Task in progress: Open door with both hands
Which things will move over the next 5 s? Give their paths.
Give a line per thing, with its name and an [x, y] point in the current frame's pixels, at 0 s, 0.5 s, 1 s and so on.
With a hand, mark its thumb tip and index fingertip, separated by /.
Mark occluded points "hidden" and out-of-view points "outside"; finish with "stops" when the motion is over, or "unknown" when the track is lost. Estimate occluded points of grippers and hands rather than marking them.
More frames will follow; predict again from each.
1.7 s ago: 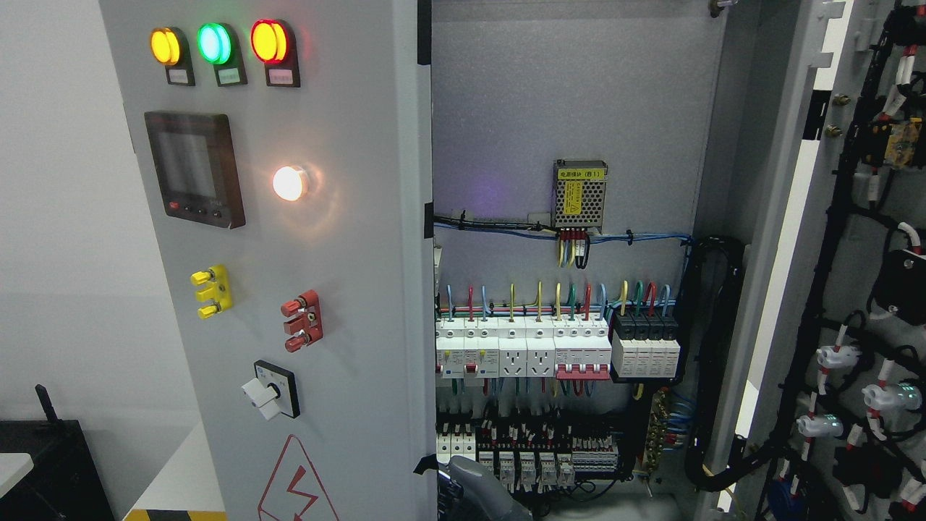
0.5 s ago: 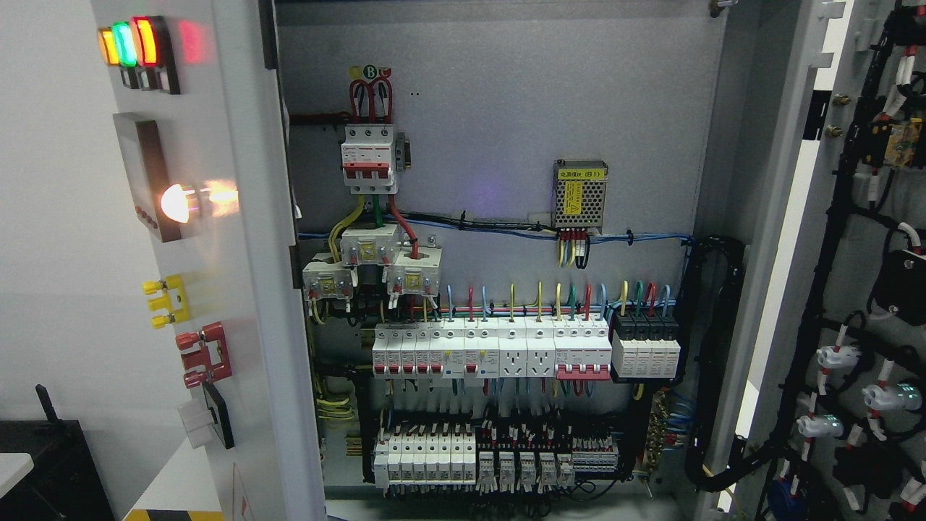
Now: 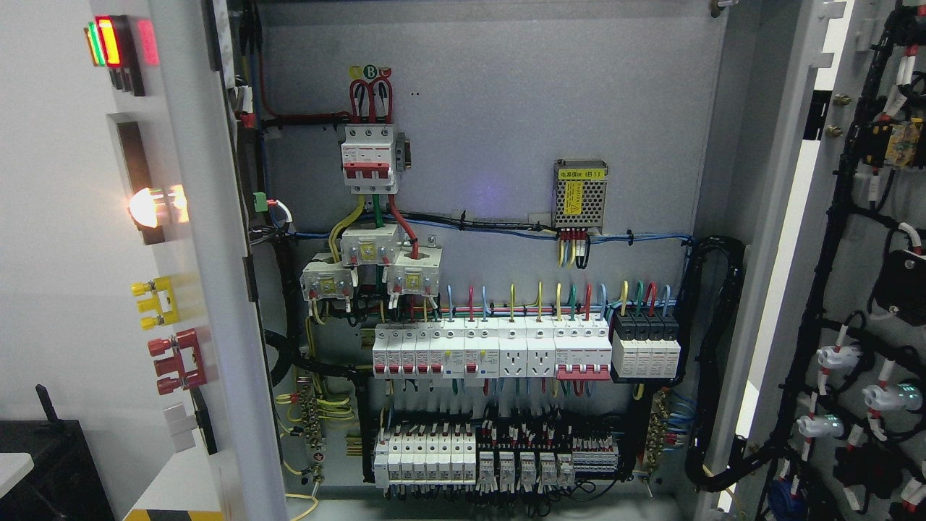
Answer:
grey cabinet door with indicator lights and meter: [185, 260] [159, 260] [133, 260] [116, 260] [98, 260] [87, 260] stops
right robot hand: outside outside outside outside outside outside outside outside [311, 520]/[266, 507] [390, 520]/[362, 515] [484, 520]/[462, 509]

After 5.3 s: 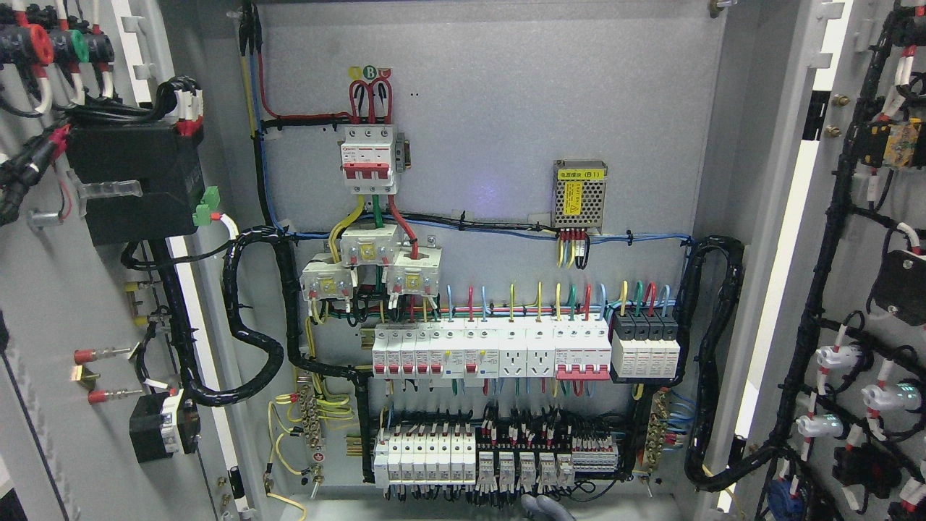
right robot hand: [538, 520]/[521, 501] [586, 518]/[574, 494] [694, 518]/[681, 479] [759, 520]/[744, 499] [775, 520]/[765, 488] [777, 520]/[768, 486] [777, 520]/[768, 486] [777, 520]/[768, 486] [779, 520]/[771, 485] [810, 517]/[798, 473] [812, 514]/[792, 459]

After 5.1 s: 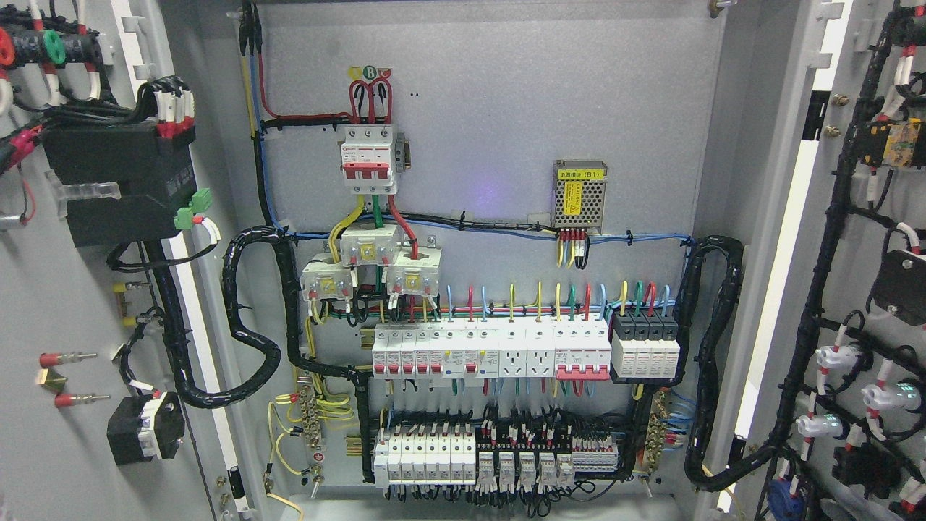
grey cabinet door with indicator lights and meter: [72, 265] [65, 268] [58, 273] [54, 275] [51, 276] [47, 278] stops
grey cabinet door with wired switches: [865, 289] [868, 289] [870, 289] [873, 289] [875, 289] [879, 289] [883, 289] stops
right robot hand: [810, 514]/[789, 456] [813, 514]/[789, 453] [814, 514]/[790, 453] [818, 514]/[792, 453] [822, 515]/[794, 456] [826, 517]/[803, 463] [832, 518]/[816, 474] [840, 520]/[830, 489] [845, 520]/[835, 495] outside outside

